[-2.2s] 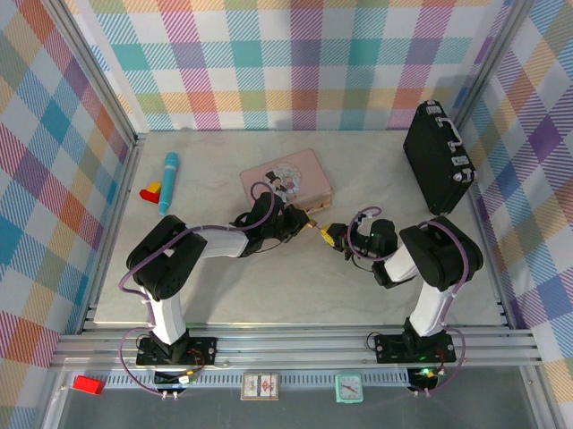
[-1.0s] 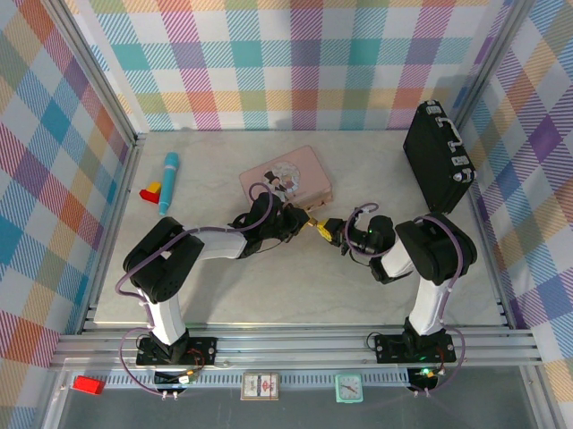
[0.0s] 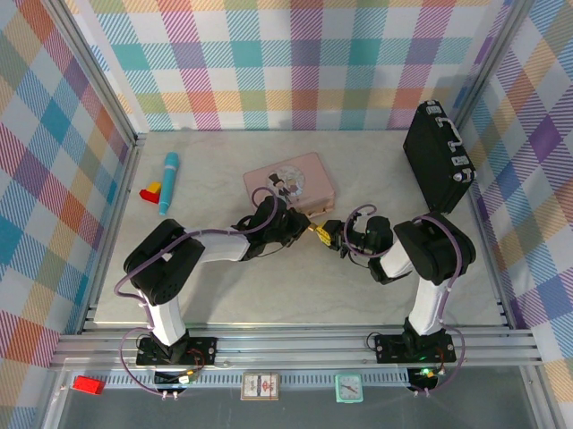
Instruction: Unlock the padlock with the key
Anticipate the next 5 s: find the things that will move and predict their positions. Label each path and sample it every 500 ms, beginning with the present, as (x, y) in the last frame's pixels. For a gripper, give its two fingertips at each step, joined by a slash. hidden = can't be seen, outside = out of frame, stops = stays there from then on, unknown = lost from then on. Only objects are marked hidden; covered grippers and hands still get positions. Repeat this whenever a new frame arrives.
pink tin box: (290, 189) (294, 192) (295, 196) stops
brass padlock: (310, 223) (311, 228) (310, 232) (308, 235) (304, 234) stops
small key: (318, 231) (320, 236) (319, 240) (316, 244) (312, 243) stops
robot's left gripper: (310, 225)/(311, 224) (313, 228)/(314, 227) (311, 234)/(312, 233) (308, 235)/(309, 234) (302, 232)/(303, 232) stops
robot's right gripper: (318, 226)/(318, 229) (324, 225)/(325, 233) (334, 230)/(340, 233) (316, 251)/(324, 243) (310, 255)/(317, 246) (309, 249)/(316, 241) (309, 246)/(314, 239) (309, 244)/(315, 237) (308, 243)/(313, 237) (308, 243)/(310, 241) (306, 246)/(307, 245)

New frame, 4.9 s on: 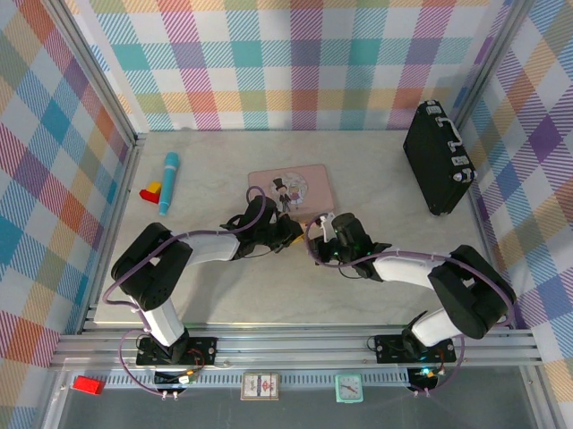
robot's left gripper: (302, 234)/(303, 233) (302, 233)/(303, 233) (299, 235)/(307, 227) (285, 239)/(298, 227) (255, 229)/(273, 218) (217, 229)/(241, 220) (203, 237)/(230, 230) (205, 240)/(232, 233) (205, 241)/(232, 233) (205, 241)/(231, 231) (211, 242)/(237, 232)
robot's right gripper: (306, 245)/(307, 245) (305, 245)/(306, 245) (304, 248)/(304, 248) (306, 248)/(306, 248) (308, 250)/(310, 251) (315, 250)/(323, 254) (325, 243)/(341, 250) (308, 234)/(320, 237) (301, 231)/(308, 231) (299, 229)/(304, 229) (298, 231)/(303, 231)

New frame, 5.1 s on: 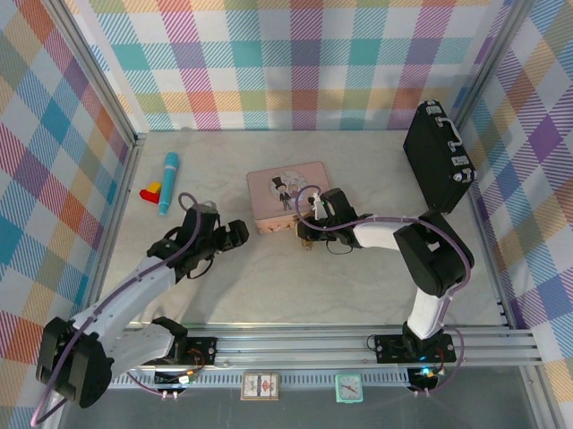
pink tin box: (290, 197) (289, 195) (293, 191) (295, 189) (298, 190) (300, 190) (301, 190) (303, 190) (303, 188) stops
brass padlock: (304, 237) (298, 235) (295, 231) (297, 230) (301, 230) (304, 226) (307, 221) (310, 217) (321, 219) (332, 220) (340, 228)
small key: (309, 248) (298, 248) (292, 245) (293, 243) (296, 243) (297, 237) (298, 232) (299, 226) (310, 227) (321, 228) (332, 238)
robot's left gripper: (214, 239)/(241, 230) (236, 217)/(261, 208) (249, 208)/(270, 198) (254, 207)/(273, 197) (261, 212)/(280, 200) (269, 219)/(288, 208) (271, 221)/(290, 210) (272, 222)/(291, 211) (272, 222)/(291, 211) (273, 215)/(293, 204) (259, 201)/(281, 188)
robot's right gripper: (297, 231)/(301, 231) (295, 229)/(296, 229) (295, 224)/(296, 224) (299, 222)/(299, 222) (303, 224)/(303, 224) (308, 222)/(309, 222) (311, 221)/(312, 221) (318, 213)/(318, 214) (324, 212)/(324, 212) (338, 215)/(338, 216) (346, 221)/(346, 222)

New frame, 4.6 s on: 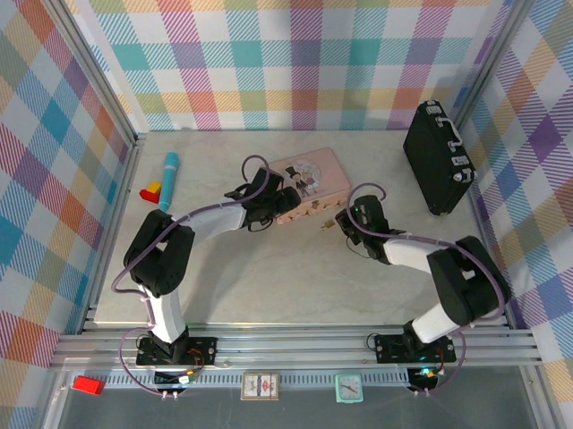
brass padlock: (334, 221) (344, 233) (360, 261) (360, 273) (355, 269) stops
small key: (323, 228) (336, 244) (355, 273) (357, 285) stops
robot's left gripper: (272, 212)/(293, 200) (251, 203)/(274, 191) (215, 234)/(242, 224) (209, 238)/(237, 230) (210, 241)/(237, 233) (203, 238)/(232, 230) (183, 208)/(216, 196) (157, 207)/(190, 195) (172, 222)/(203, 217) (176, 213)/(207, 208) (175, 213)/(206, 208)
robot's right gripper: (340, 216)/(340, 216) (348, 225)/(349, 225) (363, 252)/(363, 253) (362, 264)/(363, 264) (355, 261)/(356, 262) (351, 254)/(365, 258) (358, 218)/(385, 221) (373, 210)/(407, 210) (376, 215)/(407, 213) (381, 208)/(410, 208) (377, 208)/(406, 207)

